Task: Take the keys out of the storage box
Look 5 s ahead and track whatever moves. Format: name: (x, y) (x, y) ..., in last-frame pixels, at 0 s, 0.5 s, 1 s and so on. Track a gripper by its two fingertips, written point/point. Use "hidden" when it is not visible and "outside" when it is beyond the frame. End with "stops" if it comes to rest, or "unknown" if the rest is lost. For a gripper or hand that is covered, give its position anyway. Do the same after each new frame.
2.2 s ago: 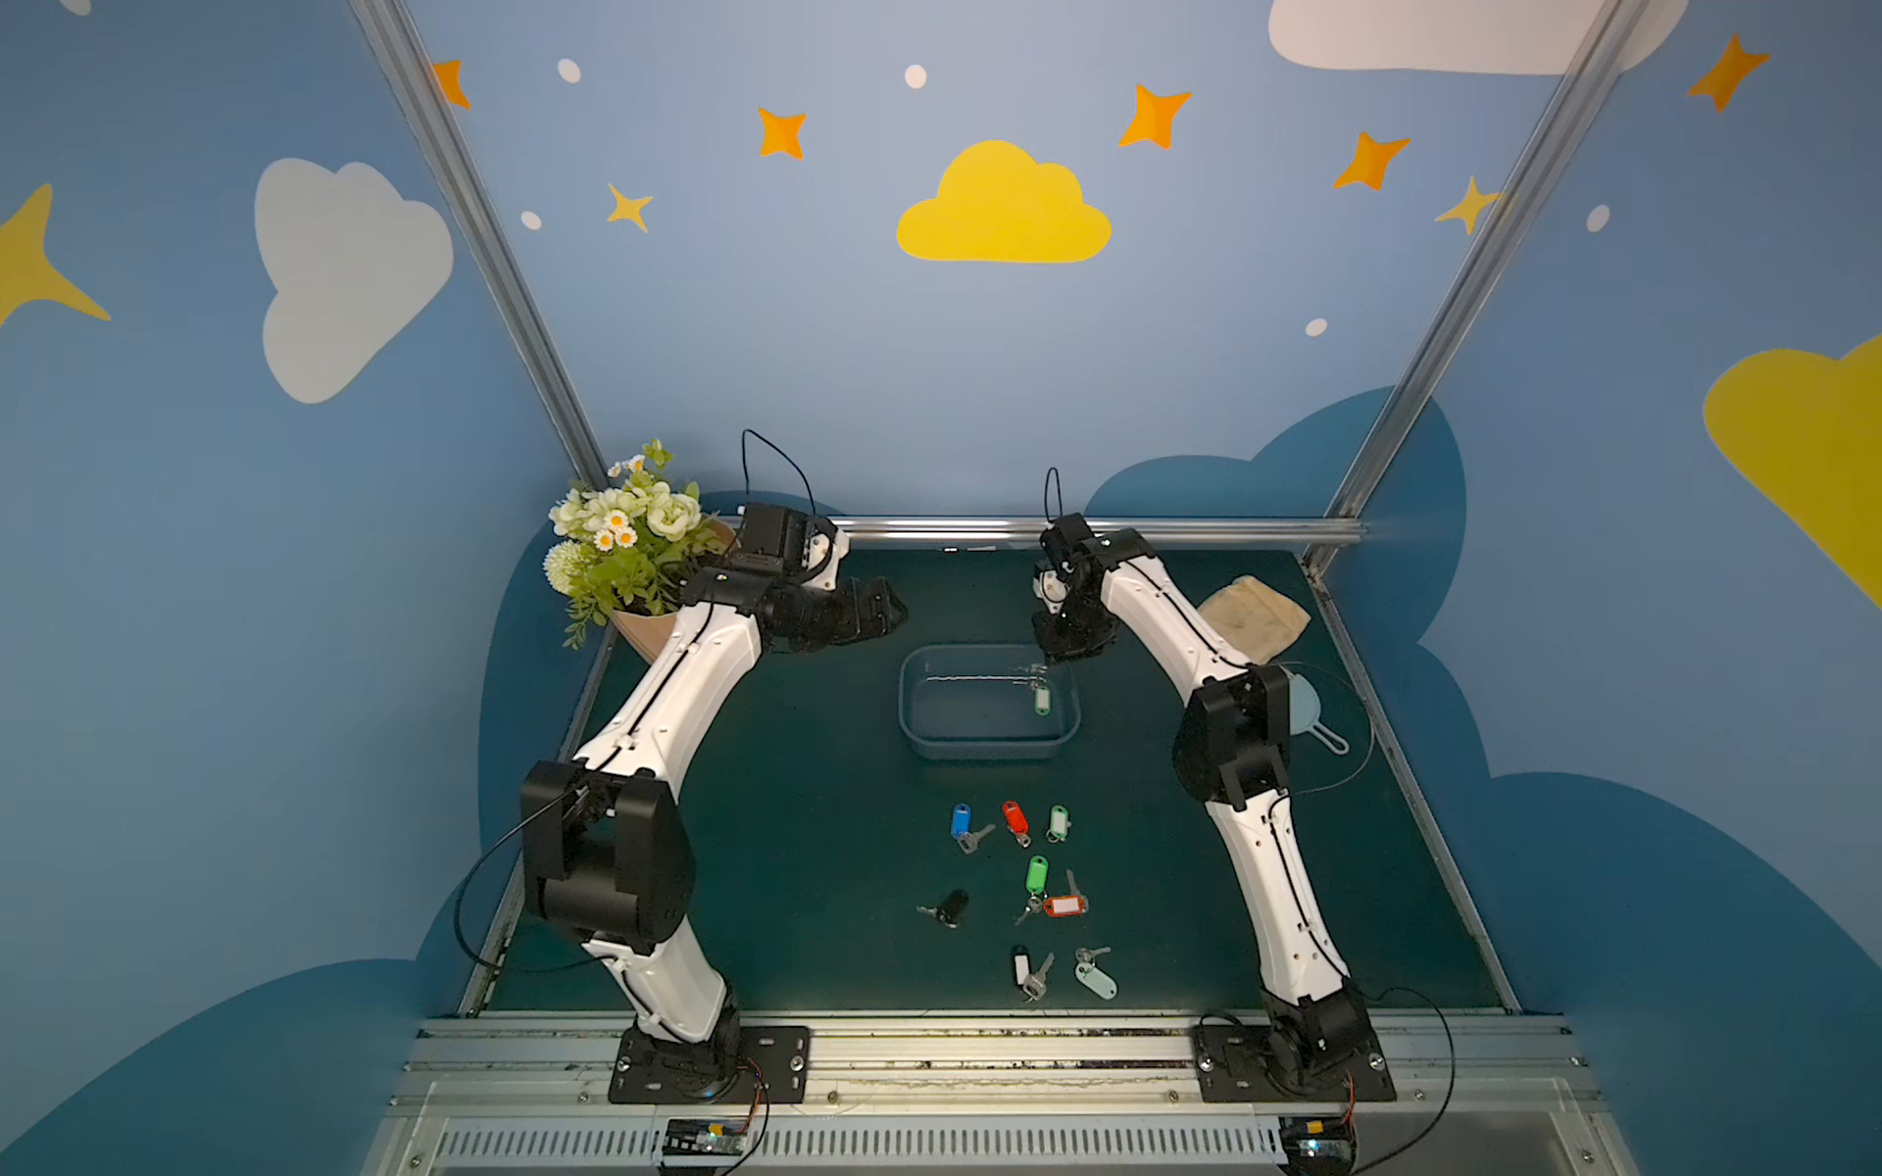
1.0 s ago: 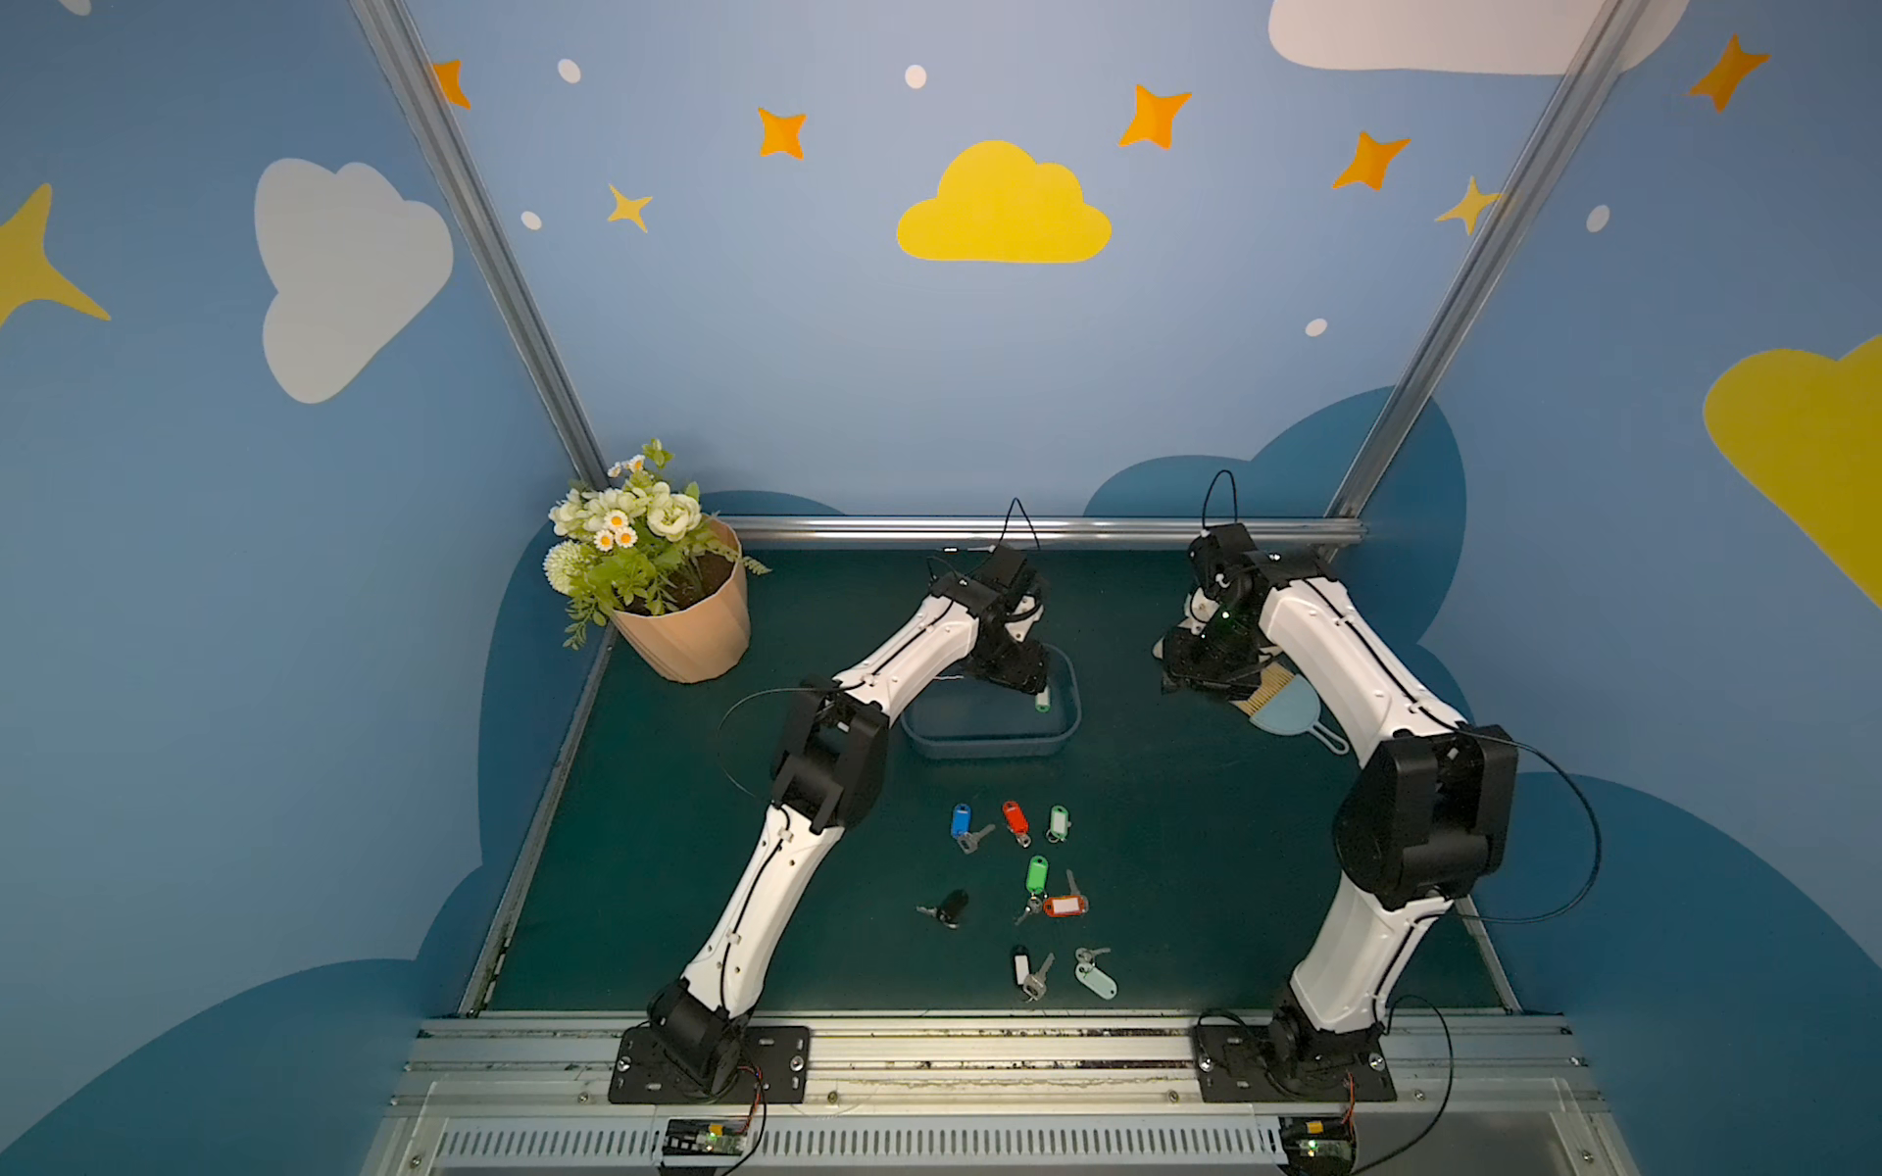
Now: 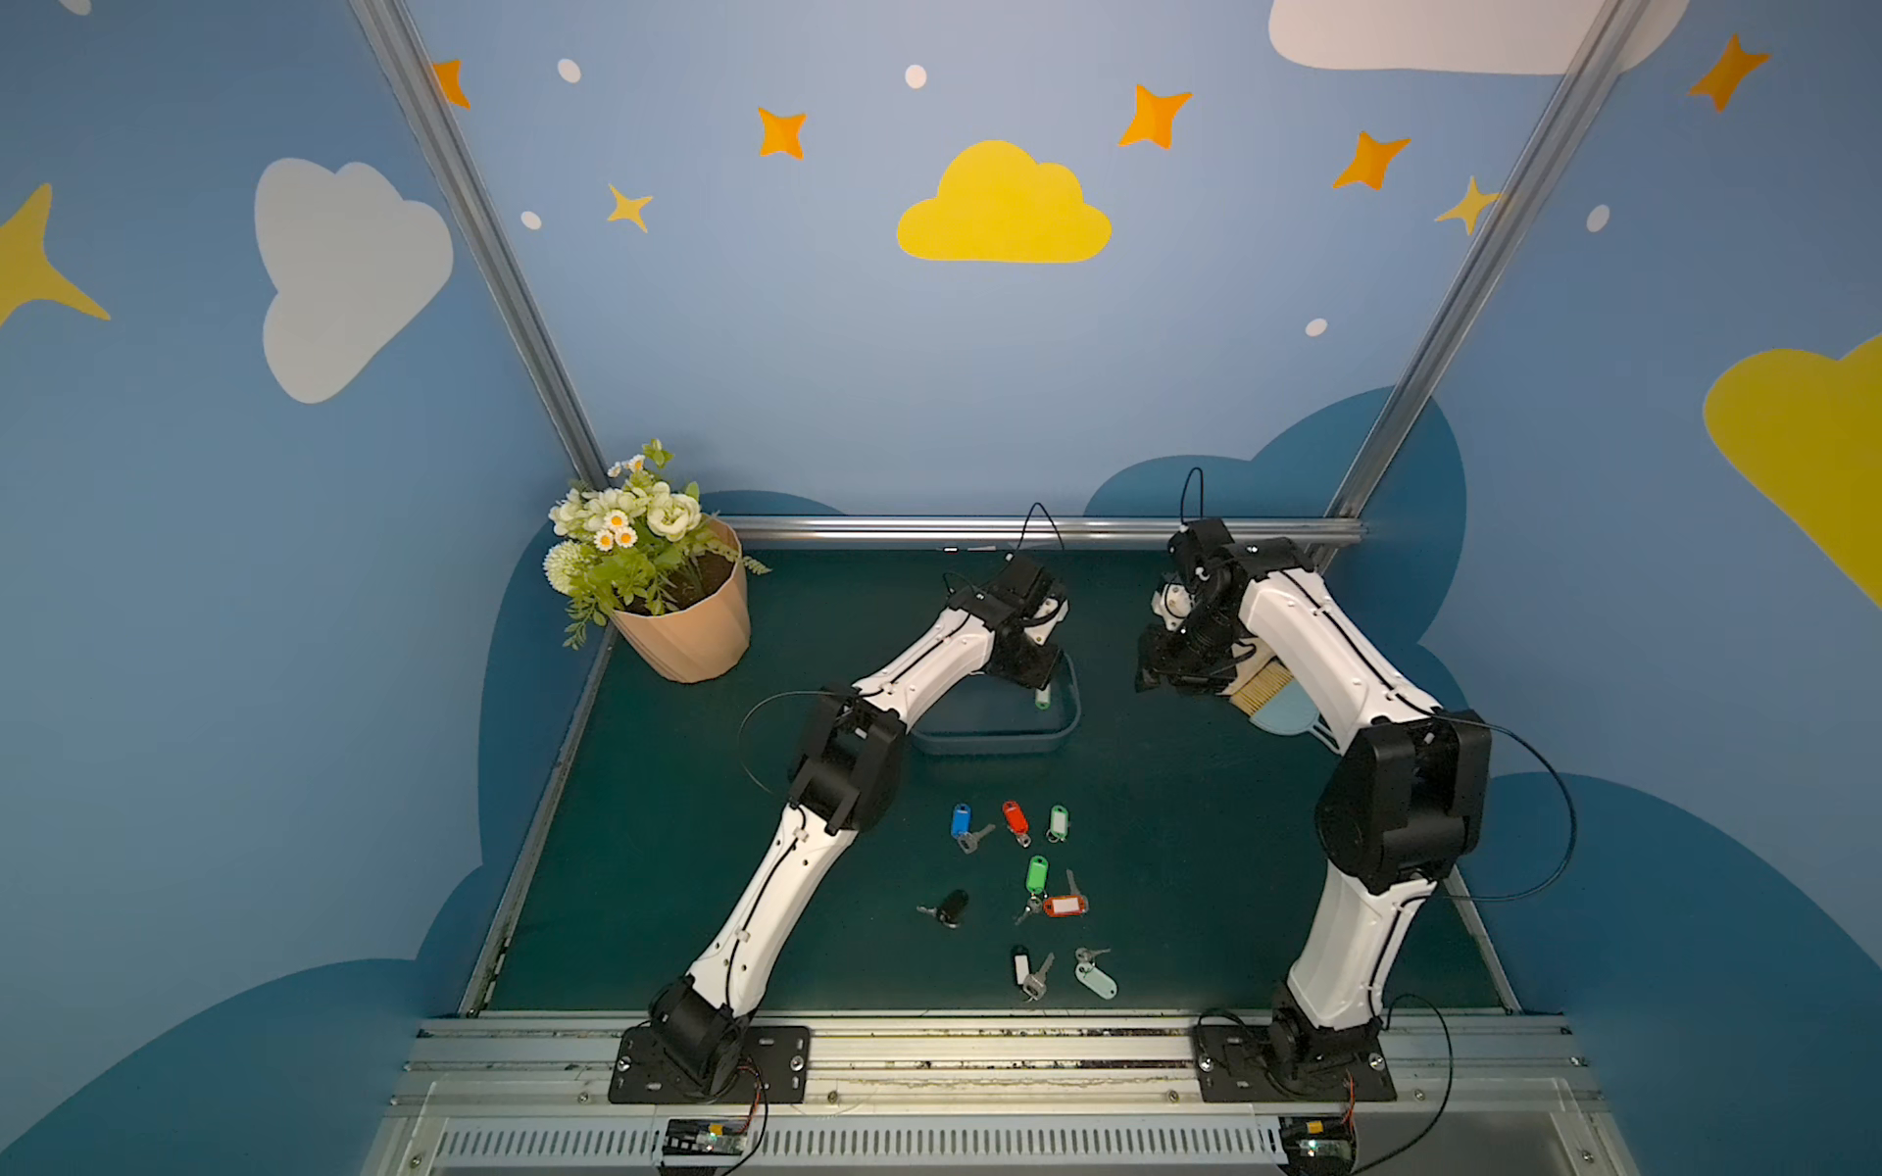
left gripper: (1038, 691)/(1053, 685) (1041, 696)/(1056, 689) (1030, 695)/(1045, 686) (1028, 698)/(1043, 688) (1043, 693)/(1057, 687) (1038, 693)/(1049, 687) (1024, 700)/(1033, 694) (1012, 686)/(1024, 683) (1009, 703)/(1025, 698) (1006, 709)/(1019, 706) (988, 702)/(997, 699)

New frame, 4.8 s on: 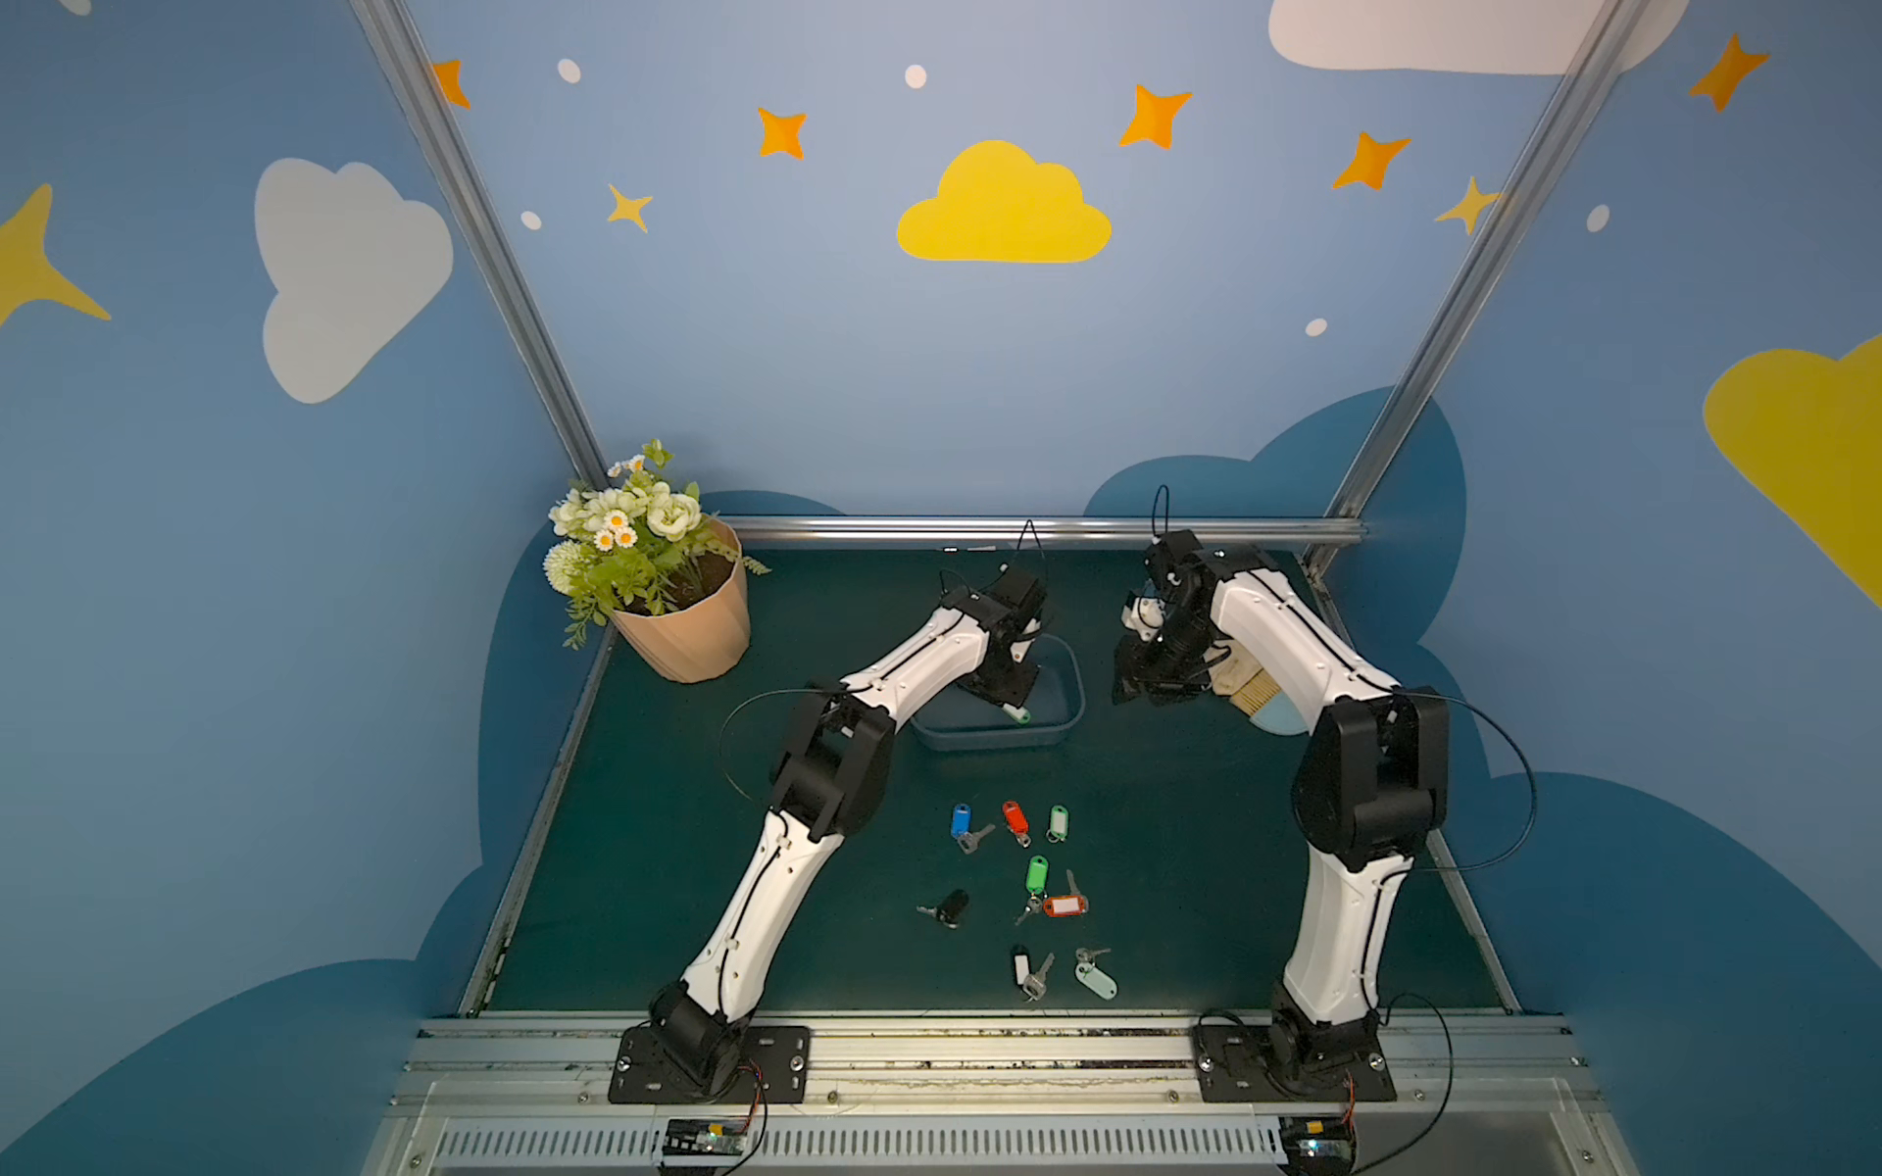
key with pale green tag: (1012, 706) hidden hidden hidden hidden (957, 989) stops
left gripper: (1006, 706)/(1015, 703) (964, 710)/(973, 707) (951, 903)/(960, 900) (945, 987)/(954, 984) (946, 997)/(961, 992) (947, 971)/(968, 963) (895, 848)/(917, 839) (812, 779)/(838, 767) (804, 775)/(813, 746) (801, 772)/(801, 733) (803, 770)/(803, 730)
right gripper: (1112, 676)/(1118, 700) (1103, 663)/(1106, 684) (1112, 642)/(1110, 665) (1115, 649)/(1112, 672) (1115, 654)/(1112, 678) (1116, 656)/(1113, 680) (1140, 677)/(1139, 707) (1182, 750)/(1182, 788) (1192, 731)/(1194, 771) stops

